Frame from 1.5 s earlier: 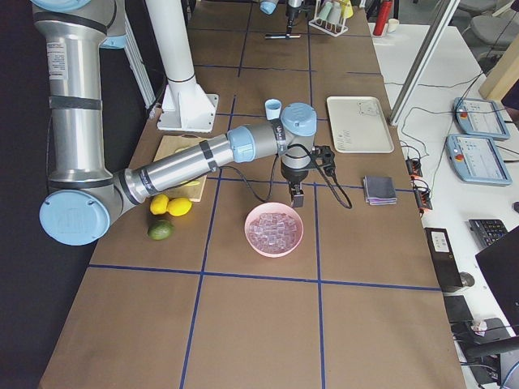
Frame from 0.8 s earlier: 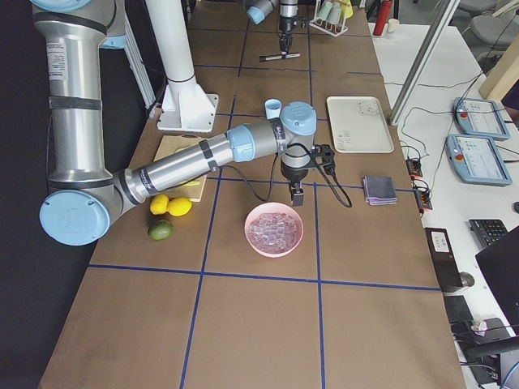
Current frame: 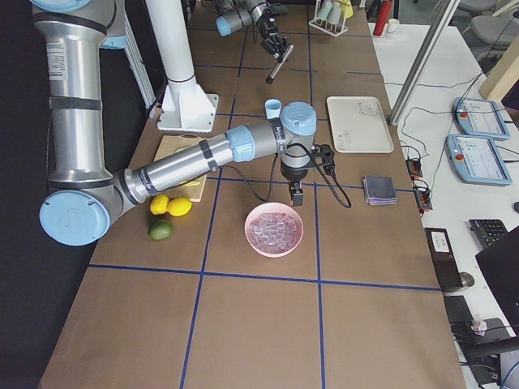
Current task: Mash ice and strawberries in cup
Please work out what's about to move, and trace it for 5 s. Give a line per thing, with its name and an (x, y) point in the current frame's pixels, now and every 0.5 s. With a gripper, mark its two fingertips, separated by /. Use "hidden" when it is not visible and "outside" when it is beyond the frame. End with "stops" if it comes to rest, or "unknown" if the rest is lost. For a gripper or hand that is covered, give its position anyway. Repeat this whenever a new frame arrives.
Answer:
metal muddler with black tip: (280, 64) (278, 71) (277, 79) (275, 85) (274, 86) (273, 88) (277, 83) (283, 74) (292, 67) (302, 59) (298, 44)
robot's left gripper: (287, 62)/(282, 63) (282, 65)/(278, 67) (282, 73)/(278, 76) (280, 81)/(276, 84) (278, 86)/(274, 88) (277, 86)/(273, 89) (277, 74)/(273, 77) (284, 68)/(280, 72) (298, 65)/(295, 69) (308, 58)/(306, 62) (308, 44)/(306, 47)

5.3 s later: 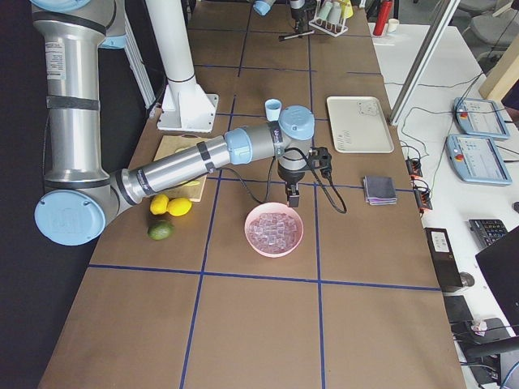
metal muddler with black tip: (296, 35) (291, 31) (287, 29) (286, 31) (285, 33) stops
robot's left gripper: (300, 36)/(300, 40) (291, 32)/(291, 35) (289, 31)/(289, 34) (289, 34)/(289, 37) (288, 36)/(288, 40) (288, 38)/(288, 41) (288, 37)/(287, 42) (288, 31)/(287, 40) (283, 16)/(282, 23) (285, 1)/(283, 6) outside
robot's right gripper: (287, 181)/(291, 205) (287, 181)/(291, 205) (287, 181)/(291, 205) (287, 180)/(291, 205) (287, 180)/(291, 204) (287, 180)/(291, 204) (287, 180)/(291, 204) (289, 179)/(292, 204) (292, 184)/(296, 209) (284, 197)/(288, 222) (280, 210)/(284, 236)

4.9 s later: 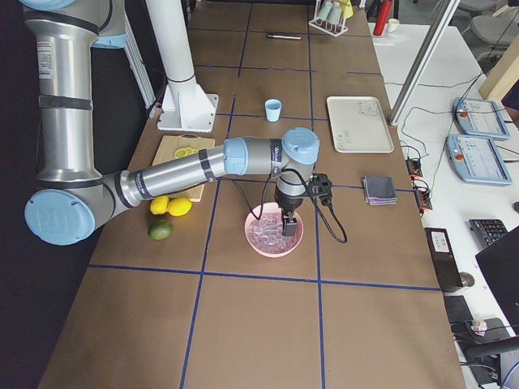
robot's right gripper: (281, 208)/(286, 233) (273, 217)/(277, 243) (260, 226)/(264, 253) (257, 227)/(260, 255) (257, 228)/(259, 256) (259, 230)/(262, 258) (259, 232)/(262, 260) (259, 232)/(262, 260) (259, 232)/(262, 260) (259, 233)/(263, 261) (259, 239)/(263, 267)

